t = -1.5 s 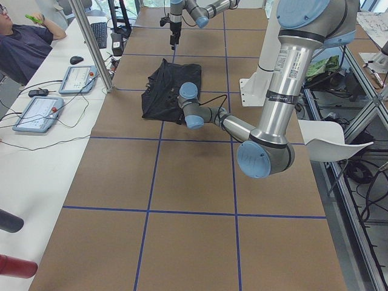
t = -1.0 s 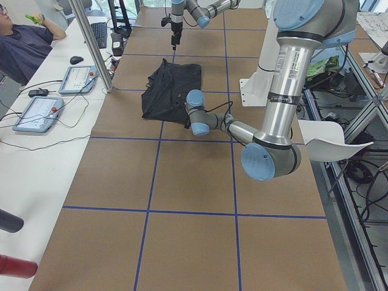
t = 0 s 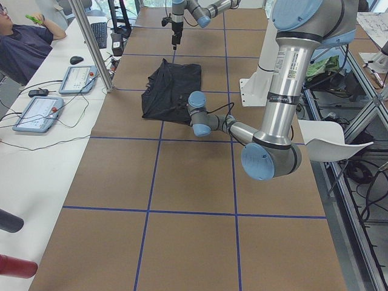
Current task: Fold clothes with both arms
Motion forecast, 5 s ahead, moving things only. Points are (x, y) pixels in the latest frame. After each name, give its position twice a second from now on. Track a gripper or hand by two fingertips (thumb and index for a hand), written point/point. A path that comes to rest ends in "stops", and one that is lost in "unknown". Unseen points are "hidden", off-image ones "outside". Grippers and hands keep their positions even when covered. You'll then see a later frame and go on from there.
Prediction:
black garment: (172, 93) (171, 100) (171, 107) (168, 113) (163, 119) stops
small green tool: (34, 19) (34, 19) (34, 19) (34, 19) (34, 19) (33, 19) (33, 19) (34, 21) (39, 36) (45, 50) (52, 57)
hand (with wristwatch) on the right: (35, 18)/(33, 21) (35, 18)/(33, 21) (35, 18)/(33, 21) (35, 18)/(33, 21) (35, 18)/(33, 21) (35, 18)/(32, 21) (35, 18)/(32, 21) (35, 19)/(33, 22) (38, 31)/(40, 34) (41, 42)/(46, 45) (46, 50)/(51, 53)
robot's left gripper: (192, 121)/(193, 119) (191, 124)/(191, 124) (171, 143)/(171, 143) (138, 159)/(138, 159) (127, 155)/(130, 152) (131, 152)/(143, 141) (139, 150)/(149, 137) stops
robot's right gripper: (175, 50)/(179, 45) (177, 52)/(181, 47) (181, 55)/(184, 50) (184, 59)/(187, 54) (185, 61)/(188, 56) (180, 69)/(184, 64) (175, 83)/(180, 78) (178, 90)/(182, 85) (180, 92)/(184, 88) stops

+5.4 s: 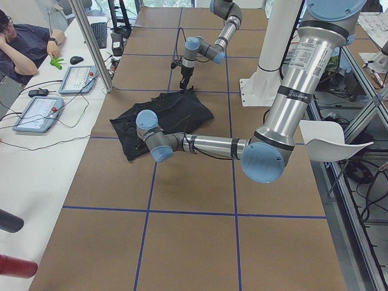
black garment: (162, 119) (162, 119) (162, 119) (169, 117) (178, 114) (186, 111) stops
hand on the left: (7, 40)/(4, 34) (7, 40)/(4, 34) (7, 40)/(4, 34) (7, 40)/(4, 34) (7, 40)/(4, 34) (6, 39)/(3, 34) (5, 36)/(2, 30) (7, 33)/(4, 27) (10, 31)/(8, 25) (14, 29)/(12, 23) (15, 28)/(13, 22)
robot's right gripper: (182, 94)/(184, 91) (182, 93)/(184, 91) (183, 93)/(183, 93) (189, 92)/(190, 91) (207, 91)/(207, 91) (217, 88)/(217, 88) (210, 86)/(212, 83) (207, 87)/(207, 80) (201, 98)/(200, 89) (195, 105)/(194, 94) (195, 108)/(194, 95)

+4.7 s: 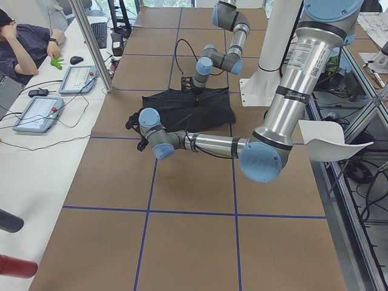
robot's right gripper: (194, 107)/(194, 95) (196, 107)/(194, 95) (197, 105)/(194, 92) (195, 104)/(192, 91) (190, 94)/(187, 82) (192, 87)/(189, 75) (187, 95)/(185, 83) (187, 105)/(186, 93) (190, 107)/(189, 96) (187, 104)/(186, 97) (185, 100)/(184, 97)

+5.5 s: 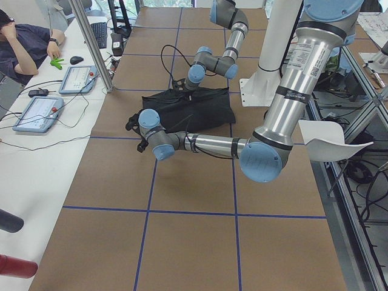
robot's right gripper: (188, 95)/(187, 92) (189, 95)/(188, 91) (185, 100)/(184, 96) (180, 101)/(179, 96) (182, 103)/(182, 98) (184, 103)/(183, 99) (182, 101)/(182, 101) (182, 100)/(182, 100) (181, 101)/(181, 98) (181, 105)/(180, 98) (181, 102)/(180, 101)

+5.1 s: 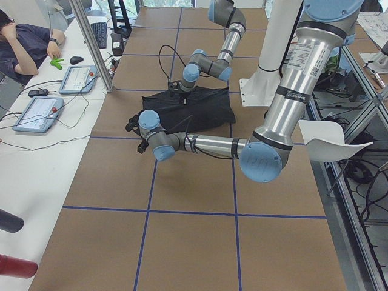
robot's left gripper: (144, 149)/(154, 136) (144, 149)/(154, 136) (144, 149)/(154, 136) (144, 148)/(154, 135) (144, 147)/(154, 134) (144, 147)/(154, 134) (156, 140)/(163, 126) (186, 127)/(190, 112) (210, 120)/(209, 105) (221, 122)/(217, 108) (226, 122)/(221, 109)
robot's right gripper: (181, 102)/(181, 102) (180, 101)/(180, 101) (181, 94)/(181, 94) (183, 89)/(183, 89) (185, 84)/(185, 84) (183, 84)/(183, 78) (187, 80)/(189, 71) (203, 76)/(206, 68) (207, 74)/(212, 69) stops

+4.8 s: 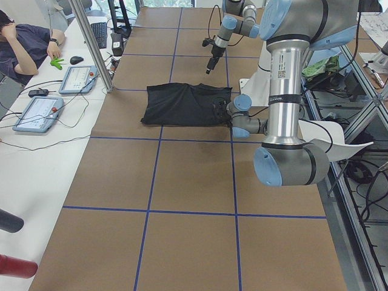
robot's left gripper: (225, 123)/(220, 109) (227, 121)/(223, 108) (228, 115)/(227, 111) (228, 112)/(228, 111) stops
robot's right gripper: (207, 74)/(212, 70) (208, 74)/(212, 70) (209, 76)/(213, 72) (207, 82)/(212, 78) (211, 89)/(216, 84) (214, 91)/(219, 85) (217, 92)/(220, 87) (218, 92)/(220, 88) stops

